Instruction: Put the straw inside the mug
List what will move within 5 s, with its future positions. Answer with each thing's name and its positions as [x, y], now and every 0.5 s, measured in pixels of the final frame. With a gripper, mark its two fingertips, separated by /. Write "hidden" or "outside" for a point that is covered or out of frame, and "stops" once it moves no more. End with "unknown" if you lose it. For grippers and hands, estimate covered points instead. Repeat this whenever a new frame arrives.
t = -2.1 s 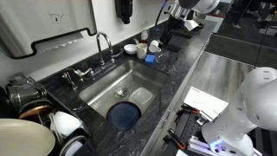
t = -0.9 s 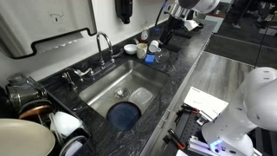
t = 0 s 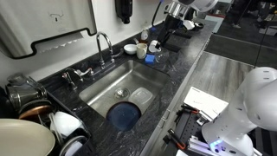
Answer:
black robot gripper: [156, 46]/[162, 48] [151, 49]/[157, 50] [150, 48]/[157, 50] [139, 49]/[148, 50] [122, 59]/[135, 59] [101, 79]/[120, 75] [82, 99]/[105, 84] [65, 125]/[91, 101] [46, 145]/[74, 115] [39, 141]/[67, 115] [42, 135]/[64, 115]

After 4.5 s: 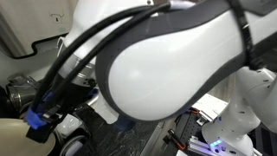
clear straw: [58, 131] [58, 132] [58, 132] [59, 132] [57, 125] [55, 112] [54, 73] [68, 57] [87, 57] [105, 56] [120, 51]
black robot gripper: [39, 141]/[66, 115] [42, 135]/[63, 115] [46, 129]/[61, 116] [49, 122]/[58, 115] [47, 110]/[54, 106] [45, 92]/[51, 89] [46, 49]/[53, 47] [63, 35]/[69, 33] [85, 38]/[90, 37] [104, 41]/[108, 40] [119, 39]/[124, 38]

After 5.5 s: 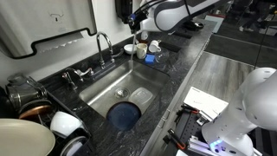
clear straw: [133, 47] [139, 36] [138, 33] [139, 34] [139, 38] [140, 41] [140, 45] stops
black robot gripper: [133, 34]/[137, 33] [138, 27]/[142, 26] [137, 23]/[141, 23] [136, 24]/[140, 23] [136, 28]/[140, 27] [136, 32]/[140, 31] [136, 35]/[140, 35] [135, 37]/[142, 35] [133, 38]/[143, 36] [132, 42]/[141, 39] [131, 44]/[140, 41]

